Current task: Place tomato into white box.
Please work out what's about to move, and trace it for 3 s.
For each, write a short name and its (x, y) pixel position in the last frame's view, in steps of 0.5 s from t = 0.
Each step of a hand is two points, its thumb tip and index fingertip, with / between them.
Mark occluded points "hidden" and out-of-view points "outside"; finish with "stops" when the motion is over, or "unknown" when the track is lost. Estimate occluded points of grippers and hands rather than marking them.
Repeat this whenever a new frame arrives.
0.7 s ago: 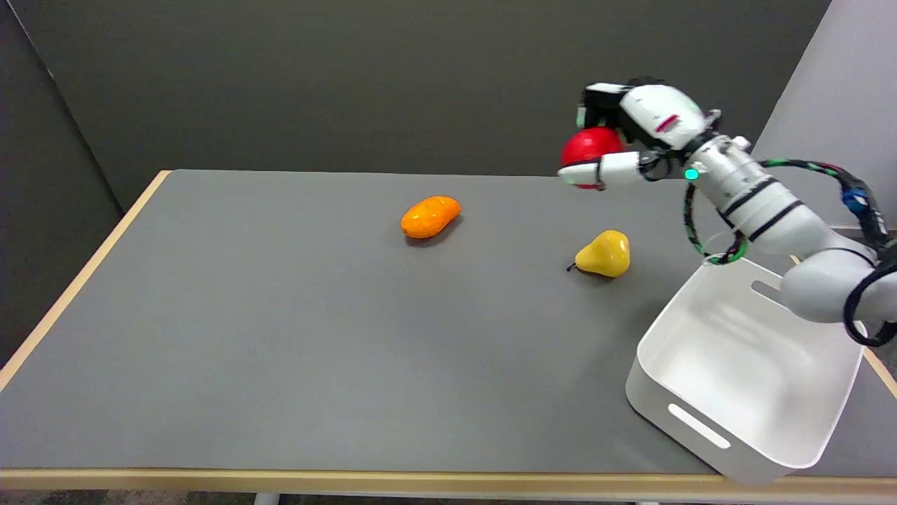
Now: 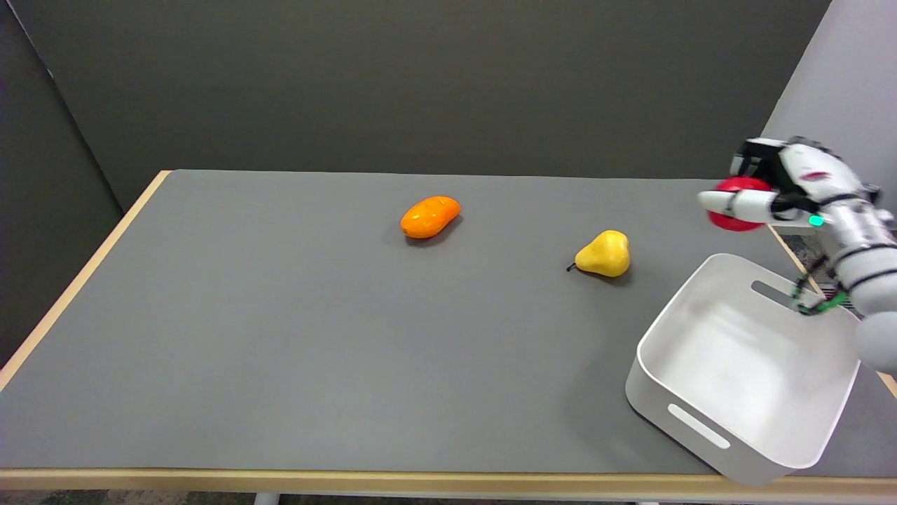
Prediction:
red tomato: (740, 203) (833, 192) (868, 182) (876, 237) (837, 267) (789, 286) (705, 345)
robot hand: (701, 199)/(733, 175) (795, 178)/(840, 163) (835, 168)/(879, 151) (845, 222)/(885, 206) (810, 253)/(838, 235) (767, 275)/(779, 254) (786, 252)/(771, 215)

